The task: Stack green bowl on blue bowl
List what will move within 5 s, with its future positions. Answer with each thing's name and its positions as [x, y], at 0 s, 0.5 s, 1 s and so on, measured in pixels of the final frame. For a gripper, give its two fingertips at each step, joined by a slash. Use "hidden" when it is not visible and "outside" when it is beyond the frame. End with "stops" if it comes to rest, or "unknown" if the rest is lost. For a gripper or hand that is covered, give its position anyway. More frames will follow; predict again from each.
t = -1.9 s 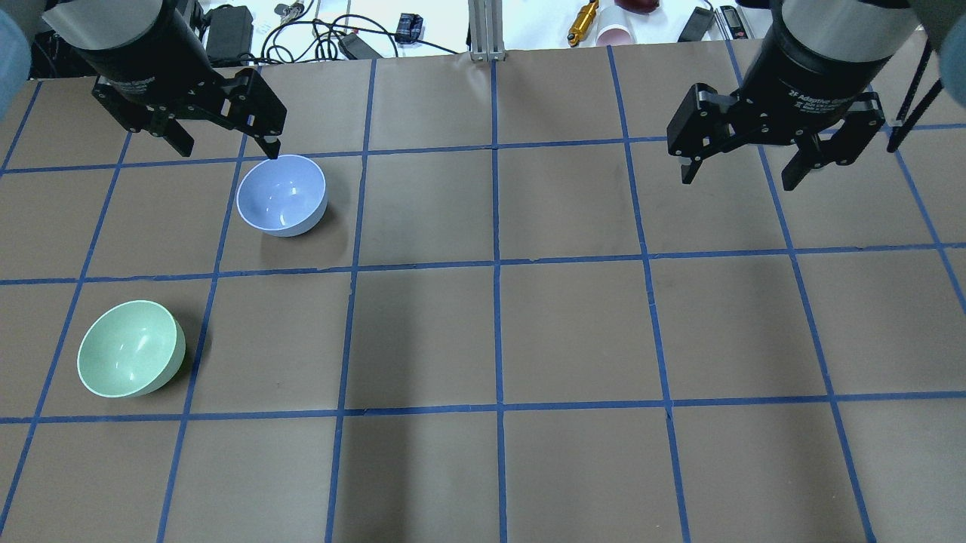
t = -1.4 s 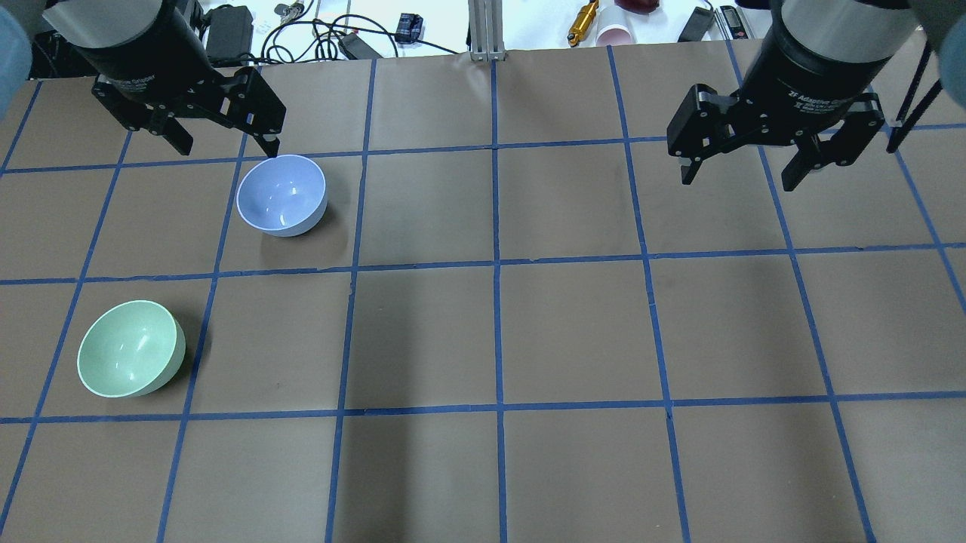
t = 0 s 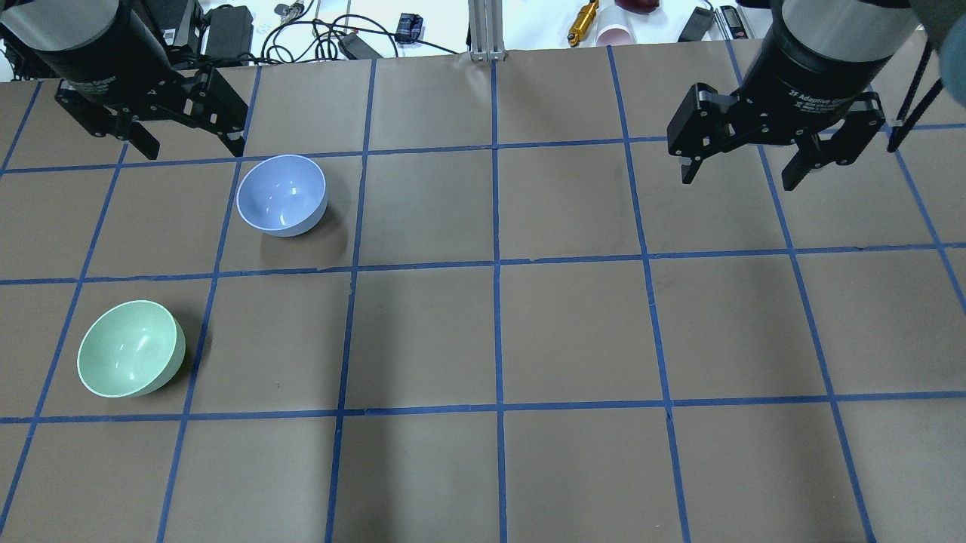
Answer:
robot's left gripper: [160, 154]/[238, 151] [102, 195]/[173, 192] [54, 242]/[119, 241] [47, 289]/[104, 291] [50, 321]/[103, 324] [60, 332]/[109, 334] [78, 351]/[124, 351] [79, 364]/[123, 360] [88, 363]/[128, 358] [113, 355]/[132, 353] [123, 354]/[127, 354]

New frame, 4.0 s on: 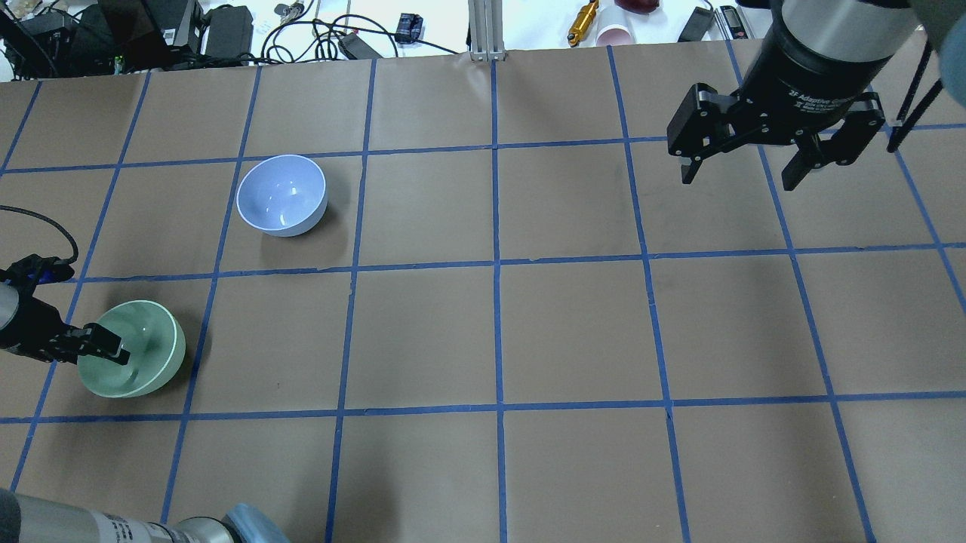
green bowl: [131, 348] [135, 348] [139, 347] [140, 347] [139, 346] [139, 338] [133, 299] [165, 241] [200, 182] [227, 159] [249, 153]
robot's left gripper: [89, 363]/[128, 358] [113, 355]/[132, 353] [123, 354]/[127, 354] [123, 354]/[127, 354] [120, 354]/[124, 354] [119, 347]/[123, 346] [115, 312]/[118, 311] [124, 250]/[128, 250] [172, 195]/[176, 194] [213, 168]/[217, 167] [226, 171]/[230, 170]

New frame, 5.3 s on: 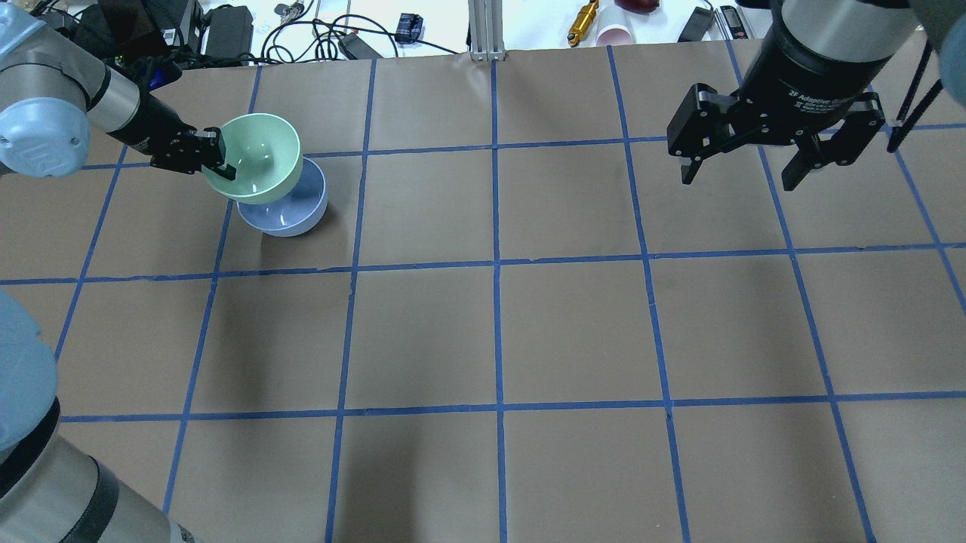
green bowl: [252, 158] [258, 165] [267, 171] [270, 177] [273, 183] stops
robot's left gripper: [230, 176]/[233, 175] [237, 182]/[241, 181] [244, 188]/[248, 187] [238, 191]/[241, 191] [240, 193]/[243, 192] [223, 186]/[252, 179] [217, 164]/[264, 160] [226, 158]/[288, 158] [234, 165]/[306, 169] [220, 156]/[295, 159] [203, 145]/[279, 146]

